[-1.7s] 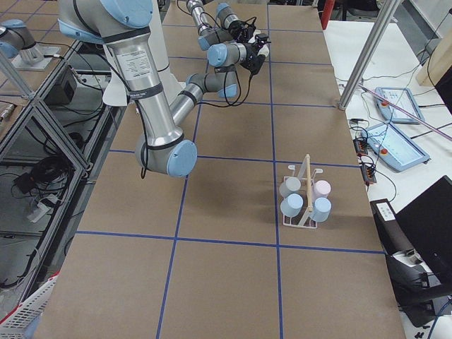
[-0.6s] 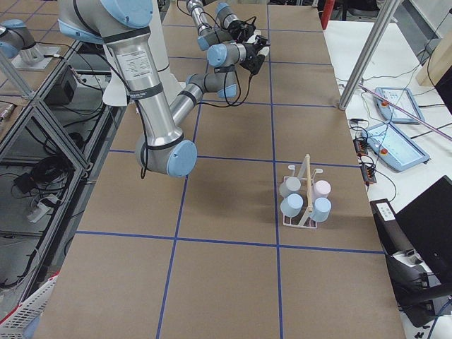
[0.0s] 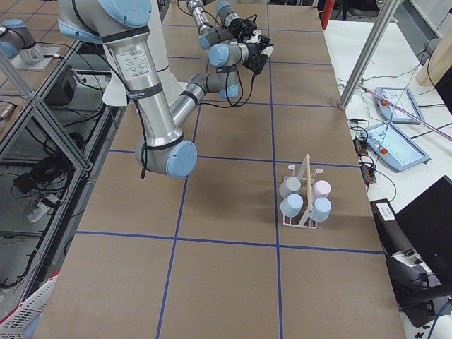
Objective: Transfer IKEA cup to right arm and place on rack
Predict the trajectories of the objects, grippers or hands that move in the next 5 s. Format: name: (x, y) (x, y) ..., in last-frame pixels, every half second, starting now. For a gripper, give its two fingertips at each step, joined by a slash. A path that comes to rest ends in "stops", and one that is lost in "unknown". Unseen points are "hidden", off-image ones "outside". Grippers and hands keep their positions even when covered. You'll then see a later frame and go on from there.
white cup: (266, 49) (280, 63) (293, 82) (300, 111) (312, 134) (327, 152) (329, 157) (330, 162) (327, 165) (323, 169) (321, 173)
robot's left gripper: (248, 55)/(257, 39) (253, 57)/(261, 41) (258, 60)/(263, 51) (257, 54)/(261, 52) (255, 51)/(259, 52) stops
robot's right gripper: (272, 45)/(266, 57) (286, 55)/(281, 69) (302, 74)/(299, 88) (313, 103)/(308, 115) (321, 132)/(315, 142) (339, 146)/(333, 155) (345, 155)/(340, 164) (342, 156)/(338, 166) (339, 160)/(334, 169) (335, 161)/(330, 171) (332, 164)/(327, 173)

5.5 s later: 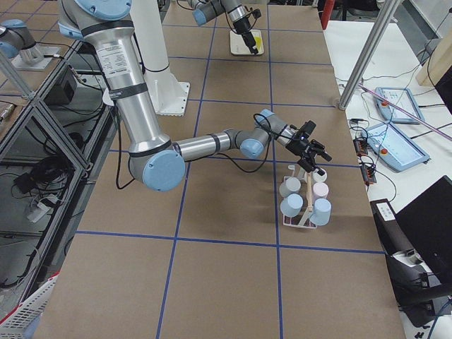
robot's left gripper: (254, 52)/(257, 53) (254, 52)/(257, 52) (258, 45)/(261, 46) (265, 30)/(267, 35) (267, 20)/(267, 27) (266, 19)/(264, 26) (262, 25)/(259, 31) (260, 28)/(258, 35) (260, 30)/(257, 36) (258, 33)/(255, 39) (257, 37)/(255, 40)
robot's right gripper: (330, 161)/(324, 174) (334, 151)/(329, 165) (338, 133)/(334, 148) (322, 113)/(319, 130) (299, 89)/(294, 109) (281, 69)/(274, 90) (276, 67)/(268, 87) stops

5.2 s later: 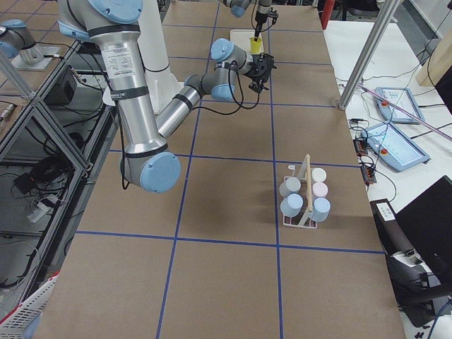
yellow cup: (256, 45) (262, 39) (269, 33) (275, 30) (279, 37) (284, 43) (282, 39) (278, 40) (274, 42) (269, 43) (267, 45)
robot's left gripper: (256, 38)/(255, 41) (256, 39)/(256, 39) (262, 28)/(262, 28) (274, 23)/(274, 24) (277, 33)/(277, 33) (279, 42)/(279, 42) (277, 40)/(277, 40) (271, 38)/(271, 38) (263, 42)/(264, 42) (261, 44)/(261, 44) (258, 48)/(258, 48)
robot's right gripper: (275, 69)/(267, 89) (275, 69)/(268, 89) (275, 68)/(268, 88) (275, 68)/(268, 88) (272, 64)/(264, 83) (268, 49)/(259, 67) (265, 40)/(257, 58) (268, 39)/(260, 56) stops

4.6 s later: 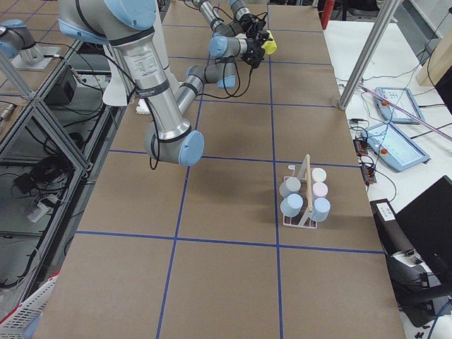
yellow cup: (268, 44) (267, 46) (265, 48) (265, 48) (264, 49) (266, 51) (269, 55) (272, 59) (280, 82) (287, 105) (290, 125)
robot's left gripper: (261, 45)/(261, 45) (257, 49)/(257, 48) (257, 48)/(257, 48) (256, 48)/(257, 48) (255, 49)/(256, 49) (256, 50)/(257, 48) (252, 53)/(260, 40) (251, 54)/(261, 38) (254, 62)/(260, 50) (256, 65)/(259, 62) (256, 60)/(258, 63)
robot's right gripper: (271, 40)/(263, 58) (272, 40)/(264, 58) (272, 40)/(264, 58) (271, 40)/(263, 58) (271, 41)/(264, 58) (271, 43)/(265, 56) (272, 43)/(266, 55) (278, 51)/(273, 65) (288, 79)/(285, 92) (296, 99)/(292, 110) (297, 126)/(295, 134)

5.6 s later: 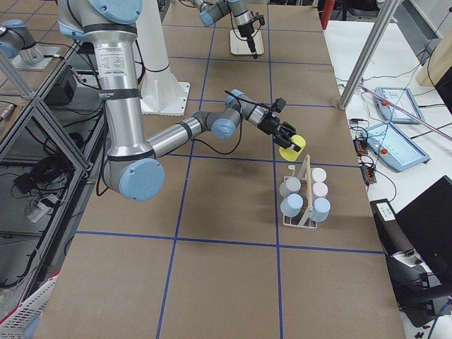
yellow cup: (292, 148) (298, 154) (299, 156) (299, 158) (297, 161) (296, 163) (294, 167) (291, 171) stops
robot's left gripper: (255, 53)/(256, 58) (255, 53)/(256, 58) (255, 53)/(256, 58) (255, 53)/(256, 58) (254, 54)/(255, 58) (254, 54)/(255, 59) (254, 54)/(255, 58) (254, 54)/(255, 58) (255, 53)/(255, 58) (257, 50)/(257, 55) (263, 34)/(262, 42)
robot's right gripper: (303, 143)/(300, 150) (308, 149)/(307, 157) (309, 150)/(307, 157) (309, 152)/(307, 160) (308, 155)/(306, 163) (306, 157)/(304, 164) (305, 158)/(303, 166) (304, 157)/(302, 165) (302, 148)/(301, 160) (306, 147)/(308, 159) (306, 158)/(313, 175)

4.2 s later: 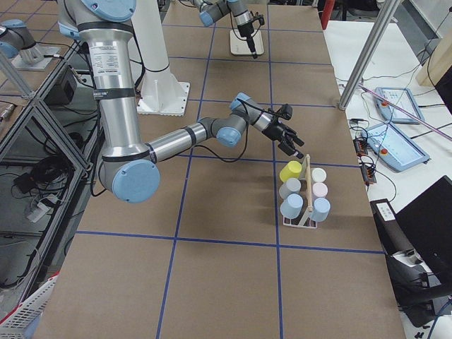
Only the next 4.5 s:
robot's left gripper: (255, 53)/(256, 58) (258, 44)/(258, 51) (267, 26)/(264, 34) (271, 8)/(268, 16) outside/(267, 2) outside outside outside outside outside/(259, 0)
robot's right gripper: (303, 145)/(303, 157) (308, 151)/(312, 165) (302, 162)/(310, 180) (284, 171)/(292, 192) (274, 173)/(282, 196) (270, 176)/(277, 200) (251, 195)/(254, 219) (241, 209)/(242, 235) (242, 214)/(242, 239) (246, 216)/(247, 242)

